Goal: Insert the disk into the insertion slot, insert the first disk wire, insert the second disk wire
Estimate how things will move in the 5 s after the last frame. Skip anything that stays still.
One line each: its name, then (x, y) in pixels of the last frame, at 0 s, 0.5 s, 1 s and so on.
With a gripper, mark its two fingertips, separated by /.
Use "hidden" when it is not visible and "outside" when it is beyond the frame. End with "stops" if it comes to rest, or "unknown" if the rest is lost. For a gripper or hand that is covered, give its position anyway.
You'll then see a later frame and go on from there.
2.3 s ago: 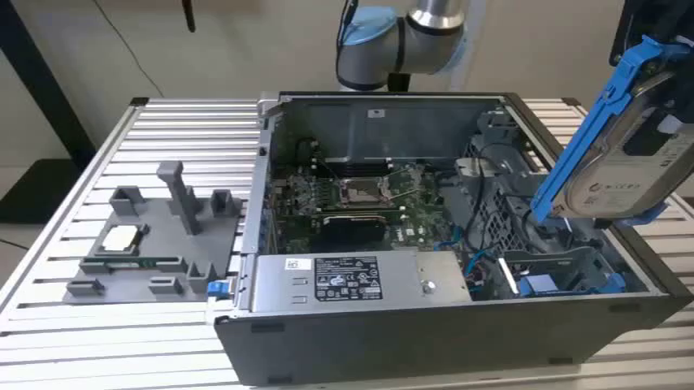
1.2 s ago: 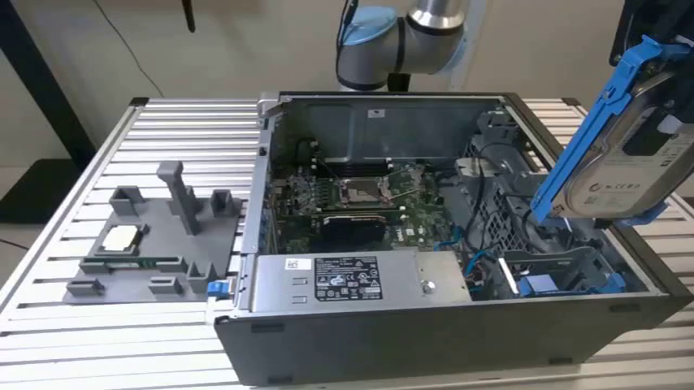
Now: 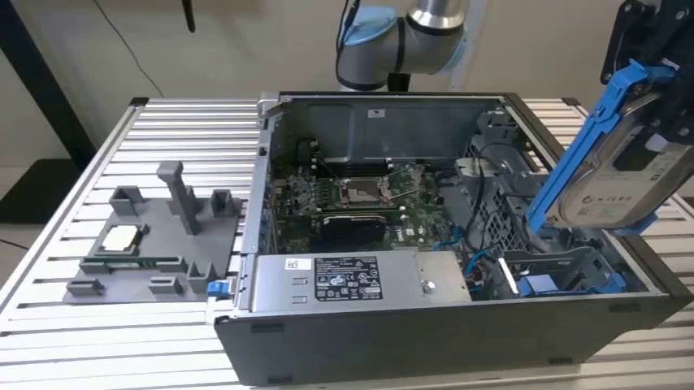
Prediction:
hard disk in blue caddy: (631, 158) (628, 167) (626, 175) (621, 183) (615, 191) (608, 201) (602, 208) (597, 213) (592, 217) (587, 222) (583, 227)
gripper: (607, 147)/(625, 165) (607, 153)/(625, 171) (605, 163)/(623, 181) (601, 172)/(618, 191) (596, 180)/(612, 199) (590, 187)/(606, 206) (584, 194)/(599, 212) (577, 198)/(592, 216) (573, 205)/(587, 223) (571, 208)/(585, 226) (566, 213)/(580, 231)

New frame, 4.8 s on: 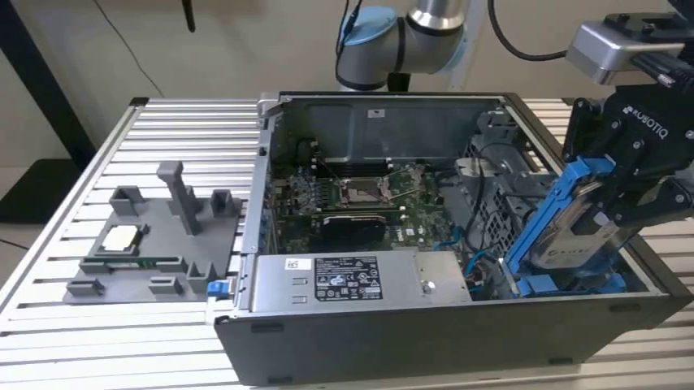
hard disk in blue caddy: (584, 225) (582, 229) (579, 236) (576, 246) (574, 244) (573, 242) (574, 243) (572, 244) (568, 247) (559, 262) (549, 277)

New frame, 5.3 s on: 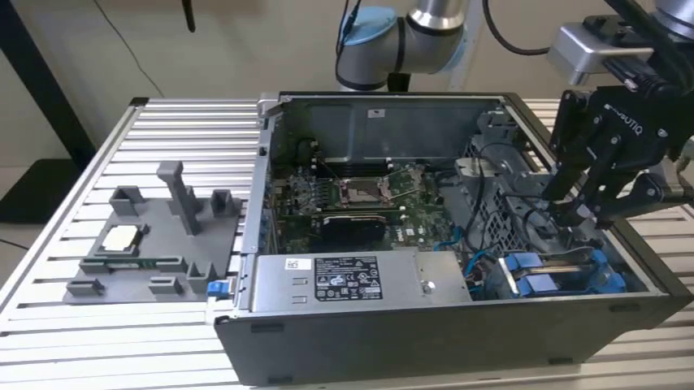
gripper: (552, 198)/(567, 221) (553, 193)/(567, 215) (557, 194)/(572, 217) (554, 198)/(569, 220) (557, 204)/(564, 216) (564, 213)/(568, 220) (572, 221)/(577, 227) (571, 227)/(575, 234) (571, 232)/(576, 238) (572, 237)/(577, 243) (574, 241)/(579, 247)

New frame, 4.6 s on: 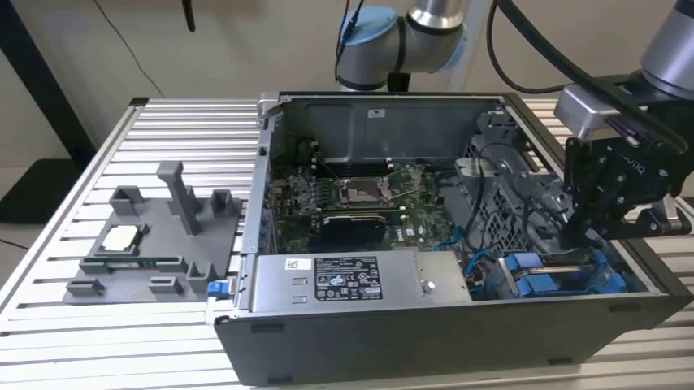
black disk cable: (538, 224) (542, 221) (544, 220) (544, 219) (544, 219) (546, 219) (548, 218) (550, 217) (552, 216) stops
gripper: (573, 238)/(578, 244) (574, 242)/(579, 248) (575, 245)/(580, 251) (575, 246)/(580, 252) (573, 249)/(578, 255) (575, 242)/(583, 252) (584, 228)/(594, 240) (583, 221)/(594, 233) (587, 213)/(597, 225) (595, 211)/(604, 223) (597, 211)/(607, 223)

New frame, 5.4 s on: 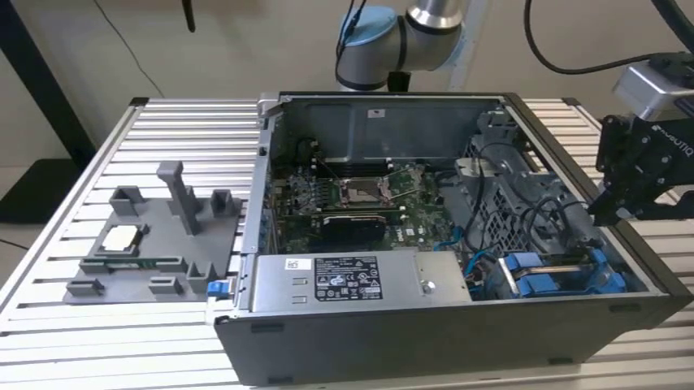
gripper: (596, 212)/(605, 223) (596, 211)/(600, 217) (589, 208)/(593, 213) (589, 208)/(593, 214) (589, 207)/(597, 219) (593, 211)/(602, 223) stops

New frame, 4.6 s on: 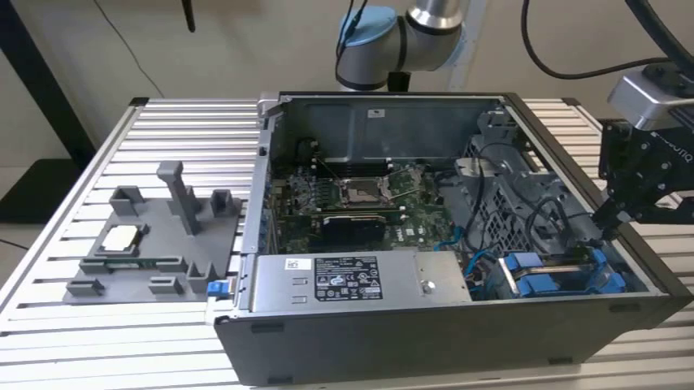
gripper: (602, 220)/(606, 225) (603, 220)/(606, 224) (606, 219)/(612, 227) (604, 216)/(617, 232) (602, 215)/(613, 231) (600, 213)/(611, 229) (599, 210)/(608, 226) (601, 213)/(606, 221) (602, 212)/(605, 219) (599, 207)/(601, 211) (586, 203)/(588, 208)

